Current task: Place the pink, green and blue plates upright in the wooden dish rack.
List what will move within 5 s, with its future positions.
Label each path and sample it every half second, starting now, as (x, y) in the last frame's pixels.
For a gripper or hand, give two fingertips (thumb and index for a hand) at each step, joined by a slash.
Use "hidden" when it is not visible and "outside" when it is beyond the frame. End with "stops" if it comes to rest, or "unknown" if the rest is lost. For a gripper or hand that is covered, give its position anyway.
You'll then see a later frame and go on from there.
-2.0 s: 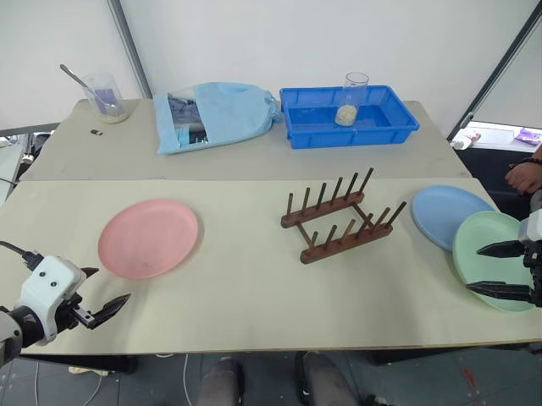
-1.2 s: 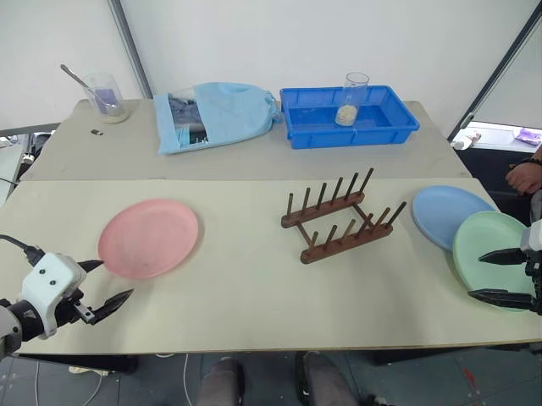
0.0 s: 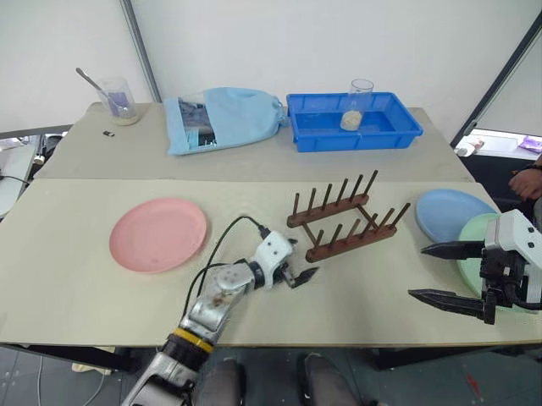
wooden dish rack: (346, 222) (346, 221) (366, 241) (370, 239) (372, 240) (370, 226) (369, 213) stops
left gripper: (298, 241)/(320, 267) (320, 248)/(327, 256) (325, 258)/(327, 273) (313, 239)/(318, 271) (336, 282)/(340, 287) (330, 258)/(334, 264) (323, 235)/(327, 242) (296, 238)/(298, 264) (269, 217)/(276, 261) (225, 204)/(240, 238) (173, 230)/(176, 254)
right gripper: (420, 250)/(407, 292) (421, 259)/(408, 300) (440, 287)/(423, 328) (432, 286)/(413, 325) (417, 276)/(411, 287) (404, 257)/(400, 266) (392, 239)/(388, 245) (428, 247)/(411, 261) (462, 240)/(427, 265) (429, 227)/(399, 257) (387, 210)/(370, 250)

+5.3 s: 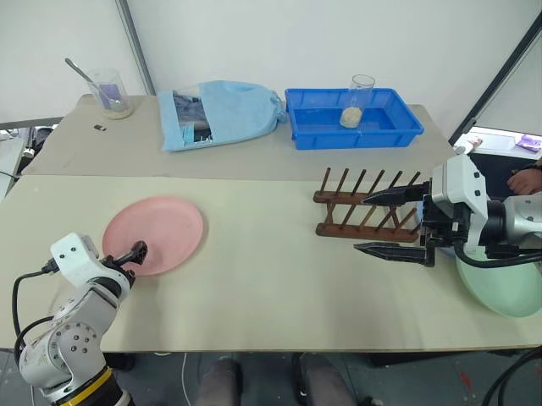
pink plate: (152, 236) (175, 194) (229, 157) (244, 161) (245, 147) (338, 93) (435, 117) (452, 160) (436, 166) (431, 180) (422, 181)
left gripper: (142, 245)/(137, 264) (138, 209)/(140, 216) (188, 165)/(190, 171) (205, 153)/(206, 160) (179, 148)/(193, 156) (218, 161)/(237, 193) (285, 190)/(289, 242) (303, 202)/(300, 258) (307, 200)/(305, 256) (303, 203)/(302, 257) (310, 216)/(307, 271)
right gripper: (362, 200)/(353, 246) (344, 192)/(338, 239) (284, 172)/(280, 216) (266, 184)/(266, 205) (262, 178)/(260, 184) (342, 126)/(343, 133) (435, 136)/(438, 142) (457, 166)/(460, 170) (439, 166)/(443, 171) (474, 145)/(481, 146) (483, 230)/(453, 246)
human hand: (507, 183)/(520, 197) (509, 184)/(522, 199) (513, 183)/(525, 199) (509, 180)/(522, 197) (503, 176)/(515, 192) outside (511, 170)/(521, 188) (508, 172)/(520, 188) outside (511, 179)/(524, 197) (503, 177)/(517, 193)

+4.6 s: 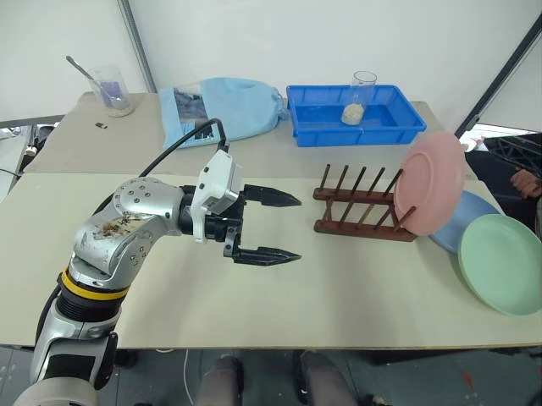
green plate: (506, 265) (496, 258) (500, 261) (514, 228) (520, 101) (409, 118) (394, 145) (394, 155) (391, 172) (397, 181) (382, 178)
blue plate: (461, 222) (452, 217) (456, 220) (463, 216) (460, 218) (470, 224) (469, 223) (468, 222) (468, 222) (476, 227) (461, 219)
left gripper: (302, 204)/(302, 257) (313, 219)/(308, 275) (314, 219)/(309, 274) (311, 215)/(307, 269) (296, 200)/(297, 250) (283, 197)/(288, 246) (282, 197)/(287, 246) (284, 192)/(289, 241) (284, 190)/(290, 239) (286, 197)/(291, 245) (298, 215)/(299, 266)
right gripper: (484, 140)/(491, 140) (483, 253)/(443, 272) (466, 255)/(450, 267) (478, 236)/(476, 241) (515, 147)/(518, 153) (411, 128)/(415, 132) (399, 141)/(403, 145) (397, 143)/(401, 147) (396, 142)/(400, 146) (452, 127)/(482, 118) (493, 205)/(473, 225)
human hand: (511, 179)/(524, 197) (501, 177)/(515, 192) (505, 178)/(518, 195) (506, 180)/(519, 196) (500, 176)/(513, 192) outside outside (516, 169)/(526, 183) outside outside outside

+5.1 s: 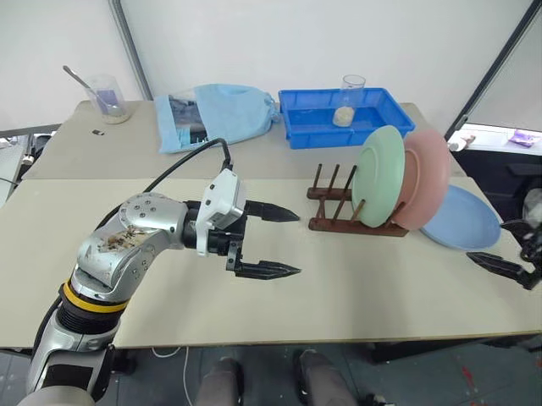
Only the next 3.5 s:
pink plate: (419, 179) (425, 182) (425, 182) (418, 179) (429, 183) stops
green plate: (379, 177) (384, 179) (384, 179) (378, 177) (389, 179) stops
blue plate: (457, 217) (462, 220) (466, 220) (540, 106) (410, 13) (367, 110) (360, 136) (352, 160)
left gripper: (301, 219)/(302, 271) (303, 218)/(306, 271) (302, 217)/(304, 268) (256, 194)/(267, 239) (251, 195)/(262, 238) (253, 197)/(263, 240) (258, 191)/(267, 236) (261, 189)/(271, 233)
right gripper: (500, 225)/(466, 254) (457, 228)/(429, 249) (451, 233)/(444, 239) outside (410, 12)/(416, 14) (370, 112)/(375, 113) (363, 134)/(367, 136) (353, 153)/(357, 155)

